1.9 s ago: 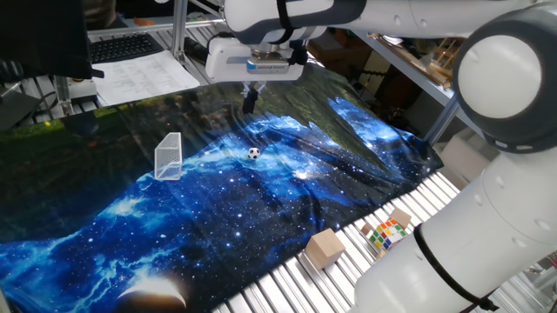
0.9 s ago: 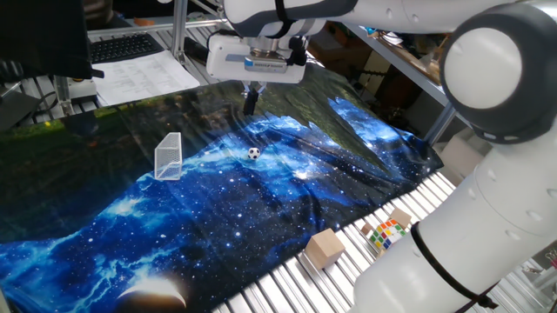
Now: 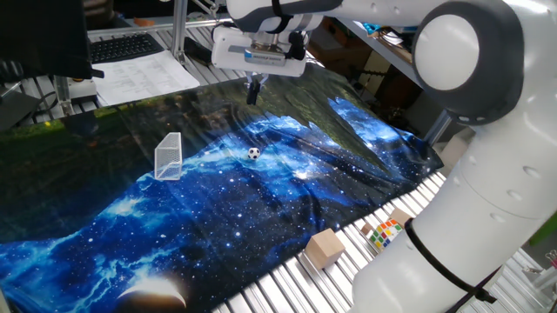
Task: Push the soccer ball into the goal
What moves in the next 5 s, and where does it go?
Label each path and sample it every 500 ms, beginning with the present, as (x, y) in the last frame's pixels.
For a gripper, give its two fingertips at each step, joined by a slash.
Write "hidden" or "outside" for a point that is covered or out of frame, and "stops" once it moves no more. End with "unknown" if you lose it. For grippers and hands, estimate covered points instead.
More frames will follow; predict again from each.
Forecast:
gripper: (251, 104)/(251, 104) (251, 103)/(251, 103) (249, 103)/(249, 103) (249, 103)/(249, 103) (251, 106)/(251, 106) (252, 107)/(252, 107) (257, 108)/(257, 108) (260, 110)/(260, 110) stops

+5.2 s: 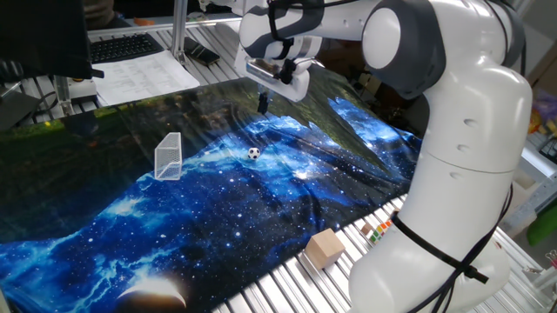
small black and white soccer ball: (254, 153) (254, 153) (254, 153) (254, 153) (254, 153) (254, 153) (254, 153) (254, 153) (253, 154) (249, 156) (241, 156)
gripper: (261, 113)/(261, 113) (261, 115)/(261, 115) (264, 125)/(264, 125) (263, 134)/(263, 134) (261, 141)/(261, 141) (261, 147)/(261, 147) (261, 150)/(261, 150) (260, 152)/(260, 152) (259, 153)/(259, 153) (255, 154)/(255, 154) (249, 154)/(249, 154)

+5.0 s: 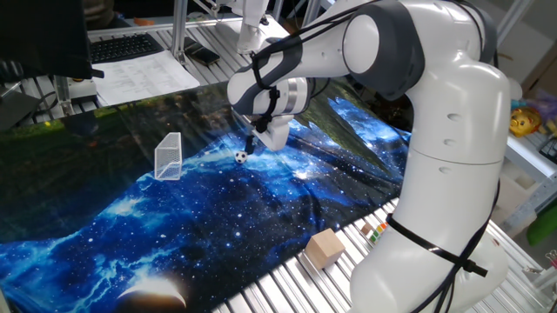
small black and white soccer ball: (241, 156) (239, 156) (240, 156) (240, 156) (240, 157) (238, 157) (231, 160) (225, 162) (216, 165) (211, 166) (211, 166)
gripper: (249, 154)/(249, 154) (247, 153)/(247, 153) (246, 153)/(246, 153) (247, 152)/(247, 152) (248, 152)/(248, 152) (247, 153)/(247, 153) (240, 156)/(240, 156) (236, 159)/(236, 159) (227, 164)/(227, 164) (222, 167)/(222, 167) (222, 168)/(222, 168)

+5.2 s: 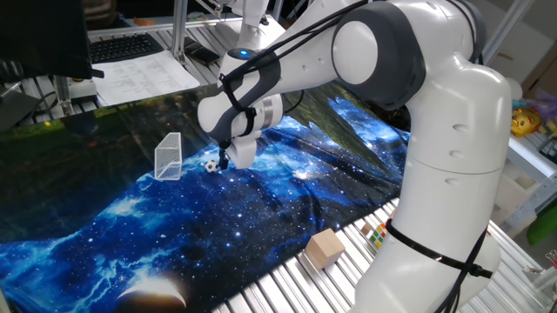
small black and white soccer ball: (211, 166) (211, 166) (211, 166) (209, 166) (207, 165) (205, 162) (204, 160) (204, 160) (203, 159) (200, 158) (192, 156)
gripper: (222, 168)/(222, 168) (223, 168)/(223, 168) (223, 167)/(223, 167) (219, 172)/(219, 172) (218, 172)/(218, 172) (211, 170)/(211, 170) (212, 169)/(212, 169) (214, 167)/(214, 167) (214, 161)/(214, 161) (211, 159)/(211, 159) (209, 156)/(209, 156)

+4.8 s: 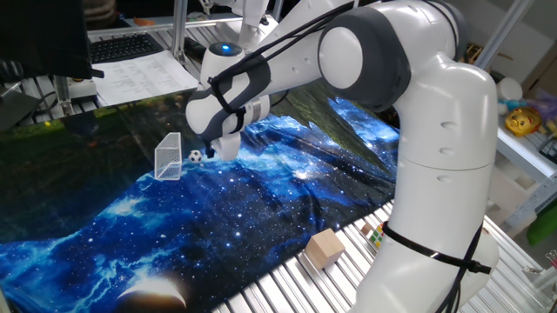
small black and white soccer ball: (195, 156) (191, 156) (184, 156) (174, 156) (167, 156) stops
gripper: (209, 157)/(209, 157) (205, 156)/(205, 156) (197, 155)/(197, 155) (186, 157)/(186, 157) (182, 157)/(182, 157) (185, 157)/(185, 157) (190, 157)/(190, 157) (194, 158)/(194, 158) (197, 161)/(197, 161) (201, 162)/(201, 162) (204, 163)/(204, 163)

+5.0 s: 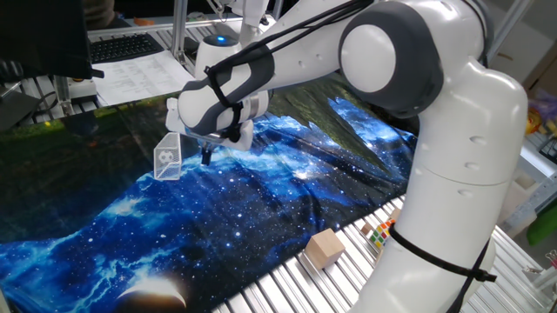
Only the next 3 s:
gripper: (205, 163)/(205, 163) (209, 164)/(209, 164) (213, 164)/(213, 164) (215, 163)/(215, 163) (220, 159)/(220, 159) (223, 156)/(223, 156) (222, 155)/(222, 155)

